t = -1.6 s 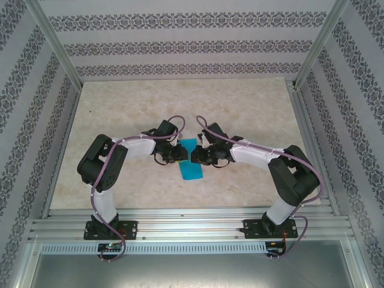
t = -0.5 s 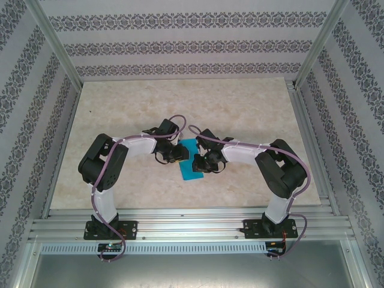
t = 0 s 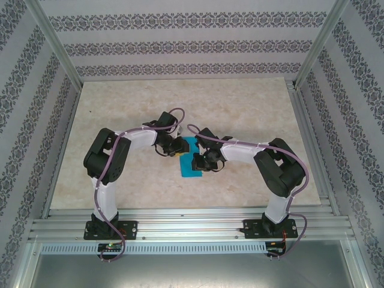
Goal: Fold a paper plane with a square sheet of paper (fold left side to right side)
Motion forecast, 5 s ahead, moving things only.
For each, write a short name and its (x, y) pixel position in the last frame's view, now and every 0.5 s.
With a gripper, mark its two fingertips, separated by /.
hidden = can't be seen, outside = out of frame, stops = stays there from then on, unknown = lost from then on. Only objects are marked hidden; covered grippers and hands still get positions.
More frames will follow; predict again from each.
robot's left gripper: (183, 154)/(188, 152) (184, 148)/(190, 146) (176, 143)/(179, 142) (186, 157)/(189, 156) (185, 158)/(189, 157) (185, 158)/(189, 157) (185, 159)/(189, 158) (185, 162)/(190, 161) (183, 173)/(188, 173) (182, 181)/(187, 182) (179, 169)/(183, 169)
robot's right gripper: (195, 170)/(197, 170) (194, 169)/(197, 169) (195, 169)/(197, 169) (194, 169)/(197, 169) (196, 162)/(199, 163) (192, 142)/(195, 142) (192, 145)/(194, 146) stops

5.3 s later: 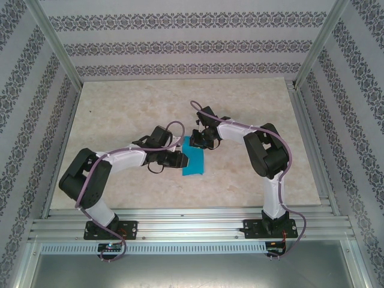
robot's left gripper: (184, 164)/(188, 164) (185, 167)/(189, 167) (180, 169)/(184, 169) (178, 171)/(182, 171) (187, 156)/(192, 156) (185, 151)/(189, 151) (188, 145)/(193, 144) (192, 137)/(196, 136) (170, 137)/(174, 136) (176, 161)/(180, 160) (178, 165)/(182, 164)
robot's right gripper: (191, 146)/(194, 147) (189, 141)/(194, 142) (198, 158)/(203, 159) (190, 164)/(192, 165) (193, 169)/(196, 169) (194, 169)/(196, 169) (194, 168)/(196, 168) (193, 167)/(196, 167) (193, 167)/(196, 167) (193, 167)/(196, 167) (194, 163)/(197, 163)

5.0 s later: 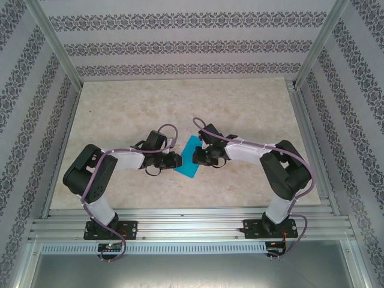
blue paper sheet: (191, 157) (191, 157) (191, 156) (191, 155) (191, 155) (188, 159) (184, 162) (184, 162) (184, 162) (185, 162) (185, 153)
robot's left gripper: (178, 165)/(182, 164) (178, 165)/(182, 165) (177, 165)/(181, 165) (176, 166)/(180, 166) (176, 166)/(180, 166) (174, 168)/(178, 168) (168, 167)/(176, 166) (165, 171)/(173, 169) (166, 172)/(173, 170) (172, 177)/(178, 175) (174, 176)/(174, 176)
robot's right gripper: (194, 162)/(197, 163) (185, 145)/(187, 145) (182, 146)/(184, 147) (182, 145)/(183, 145) (183, 141)/(185, 141) (191, 133)/(193, 133) (204, 126)/(212, 128) (196, 155)/(204, 158) (192, 154)/(200, 157) (191, 155)/(198, 157) (190, 152)/(198, 154)

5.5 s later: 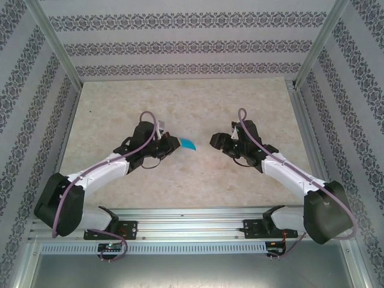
blue paper sheet: (185, 143) (189, 143) (194, 143) stops
robot's left gripper: (181, 145)/(181, 145) (194, 123)/(195, 122) (189, 158)/(189, 158) (185, 156)/(191, 149) (177, 150)/(183, 145) (183, 156)/(186, 154) (185, 154)/(186, 153) (184, 157)/(185, 157) stops
robot's right gripper: (211, 141)/(219, 146) (221, 141)/(228, 147) (213, 150)/(219, 156) (207, 149)/(214, 154) (202, 152)/(208, 157) (199, 151)/(206, 154) (199, 152)/(207, 156) (197, 152)/(204, 156) (196, 153)/(204, 156) (192, 153)/(200, 156) (192, 150)/(200, 153)

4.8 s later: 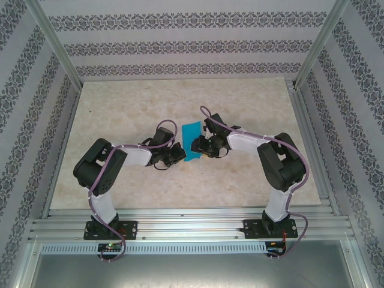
robot's left gripper: (185, 157)/(185, 157) (185, 157)/(185, 157) (186, 157)/(186, 157) (186, 157)/(187, 157) (186, 156)/(188, 155) (185, 149)/(191, 149) (190, 161)/(198, 164) (193, 155)/(201, 158) (195, 154)/(198, 155) (197, 154)/(197, 154) (193, 148)/(193, 148)
robot's right gripper: (192, 151)/(200, 154) (193, 149)/(201, 152) (193, 148)/(201, 151) (196, 148)/(200, 150) (199, 153)/(199, 153) (199, 149)/(199, 149) (198, 149)/(198, 149) (198, 149)/(198, 149) (198, 150)/(198, 150) (199, 147)/(202, 149) (207, 147)/(210, 148)

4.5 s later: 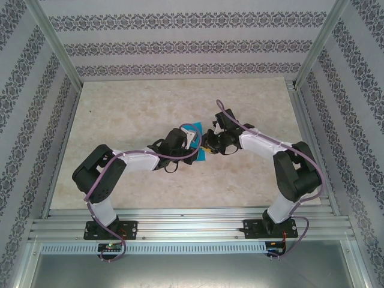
robot's left gripper: (197, 154)/(197, 154) (193, 148)/(193, 148) (186, 145)/(186, 145) stops
robot's right gripper: (199, 146)/(203, 149) (207, 147)/(210, 149) (202, 157)/(202, 157) (202, 160)/(202, 160) stops

